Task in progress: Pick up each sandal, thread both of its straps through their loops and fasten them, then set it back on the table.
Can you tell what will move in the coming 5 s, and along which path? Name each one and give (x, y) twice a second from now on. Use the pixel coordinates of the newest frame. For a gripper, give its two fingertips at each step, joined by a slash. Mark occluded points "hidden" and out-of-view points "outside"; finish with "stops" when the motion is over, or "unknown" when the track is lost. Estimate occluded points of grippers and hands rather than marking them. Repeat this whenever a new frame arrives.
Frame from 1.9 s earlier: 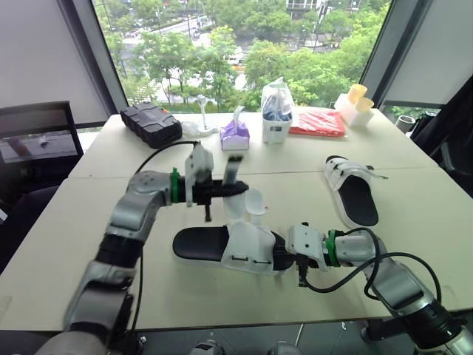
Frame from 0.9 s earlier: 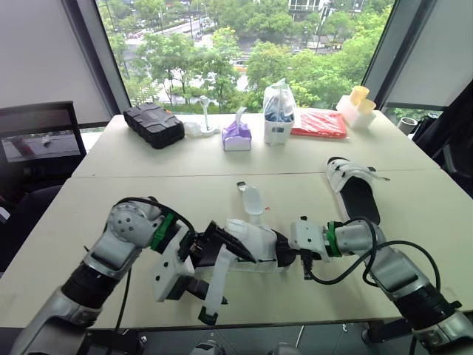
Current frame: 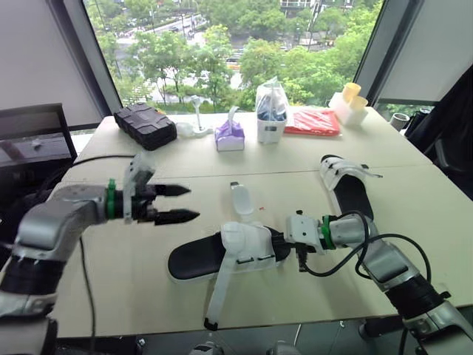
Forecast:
left gripper: (191, 190)/(200, 214) (195, 242)/(200, 272) (200, 282)/(205, 313) (217, 284)/(225, 311) (224, 295)/(227, 300) (227, 275)/(229, 274) (230, 245)/(232, 244) (233, 227)/(235, 225) (234, 224)/(236, 222) (235, 224)/(237, 222) (236, 230)/(238, 229)
right gripper: (258, 247)/(259, 254) (253, 254)/(254, 261) stops

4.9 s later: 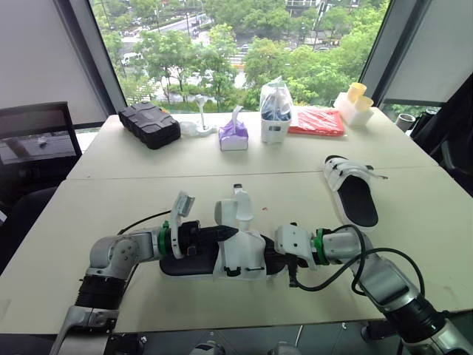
left gripper: (236, 231)/(239, 230) (235, 224)/(238, 223) (236, 229)/(238, 227) (239, 240)/(242, 240) (234, 242)/(239, 255) (225, 242)/(234, 271) (214, 276)/(222, 306) (235, 285)/(245, 316) (230, 318)/(235, 333) (226, 335)/(228, 337) (230, 289)/(232, 290)

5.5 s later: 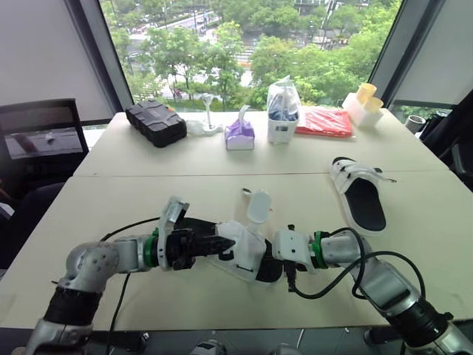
left gripper: (234, 243)/(236, 243) (246, 232)/(248, 231) (221, 220)/(230, 224) (207, 216)/(215, 233) (209, 229)/(211, 264) (205, 232)/(208, 263) (206, 211)/(216, 226) (216, 205)/(224, 204) (223, 207)/(227, 202) (227, 208)/(230, 206) (228, 205)/(228, 201)

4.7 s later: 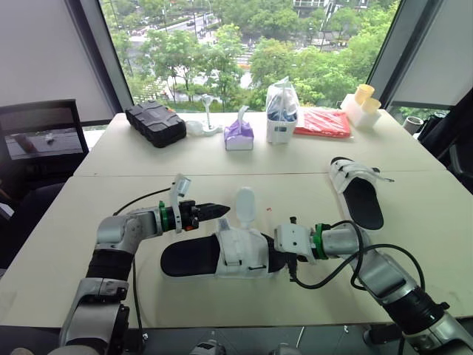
left gripper: (228, 209)/(231, 209) (230, 203)/(229, 198) (236, 199)/(234, 195) (238, 197)/(236, 193) (236, 206)/(235, 202) (235, 216)/(234, 211) (226, 214)/(232, 214) (217, 210)/(229, 216) (218, 204)/(231, 211) (220, 197)/(233, 205) (222, 194)/(234, 204)

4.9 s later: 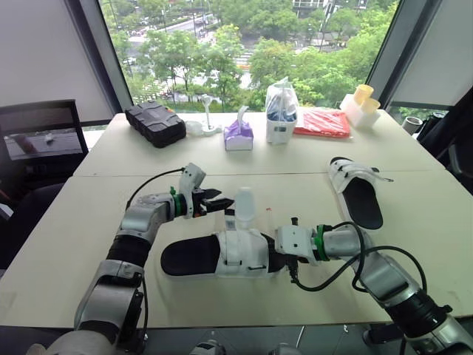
left gripper: (222, 192)/(234, 201) (224, 202)/(234, 216) (228, 208)/(236, 225) (240, 201)/(246, 212) (252, 194)/(256, 198) (261, 186)/(263, 184) (255, 171)/(258, 169) (246, 168)/(248, 166) (268, 205)/(270, 204) (274, 253)/(273, 258) (271, 266)/(257, 297)

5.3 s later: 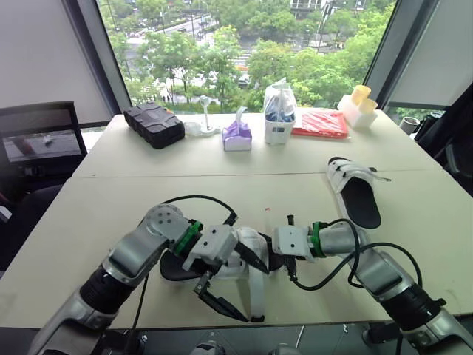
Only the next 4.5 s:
left gripper: (269, 274)/(248, 321) (256, 202)/(263, 223) (229, 254)/(242, 264) (232, 290)/(246, 301) (257, 288)/(264, 292) (270, 276)/(273, 275) (266, 248)/(268, 247) (262, 235)/(265, 233) stops

